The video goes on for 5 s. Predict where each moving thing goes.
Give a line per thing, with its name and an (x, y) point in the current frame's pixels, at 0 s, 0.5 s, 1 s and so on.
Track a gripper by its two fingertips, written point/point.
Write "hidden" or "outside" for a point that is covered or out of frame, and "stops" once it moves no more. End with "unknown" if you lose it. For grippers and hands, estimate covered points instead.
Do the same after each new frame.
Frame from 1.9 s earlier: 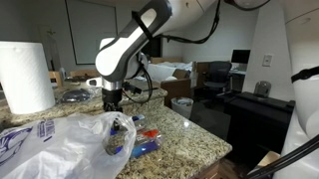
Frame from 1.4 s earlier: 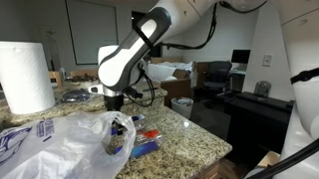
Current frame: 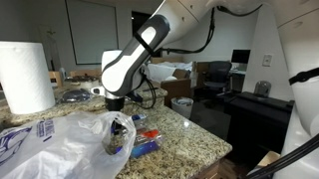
clear plastic bottle with blue and white label: (131, 124) (126, 114) (113, 115) (89, 134) (65, 153) (60, 160) (63, 163) (65, 166) (67, 165) (71, 165) (71, 165)
white plastic bag: (64, 147) (64, 147) (62, 147) (59, 145) (55, 143) (53, 143) (52, 143) (51, 143) (52, 138) (56, 141) (57, 141)
gripper: (114, 130)/(116, 134) (114, 115)/(115, 119) (95, 115)/(96, 120) (71, 136)/(73, 140) (33, 143)/(35, 147) (7, 155)/(9, 159) (2, 158)/(7, 166) (2, 139)/(8, 149) (34, 120)/(41, 128) (75, 106)/(81, 112) (108, 106)/(115, 111)

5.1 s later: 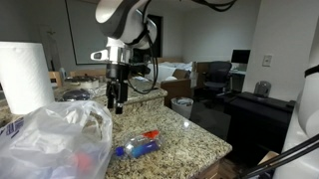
clear plastic bottle with blue and red label: (141, 144) (141, 144) (141, 144) (140, 144) (139, 142) (137, 141) (134, 133) (123, 123) (108, 119) (94, 125) (78, 132)
gripper: (111, 108)/(118, 114) (111, 123)/(118, 133) (111, 133)/(119, 147) (115, 140)/(122, 156) (116, 148)/(120, 159) (114, 148)/(115, 154) (109, 134)/(110, 141) (98, 116)/(98, 122) (74, 117)/(75, 124) (64, 127)/(67, 132) (34, 138)/(37, 143)

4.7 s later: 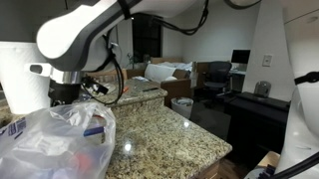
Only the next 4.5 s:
clear plastic bottle with blue and white label: (71, 165) (68, 169) (64, 174) hidden hidden hidden hidden hidden hidden hidden
clear plastic bottle with blue and red label: (90, 128) (72, 134) (55, 142) (50, 153) (53, 153) (58, 157) (63, 160) stops
white plastic bag: (58, 142) (52, 144) (46, 147) (44, 152) (43, 152) (46, 151) stops
gripper: (57, 132)/(59, 137) (23, 139)/(26, 145) outside outside outside (12, 124)/(27, 135) (61, 95)/(72, 104) (100, 98)/(110, 106) (117, 98)/(123, 109) (121, 100)/(125, 111)

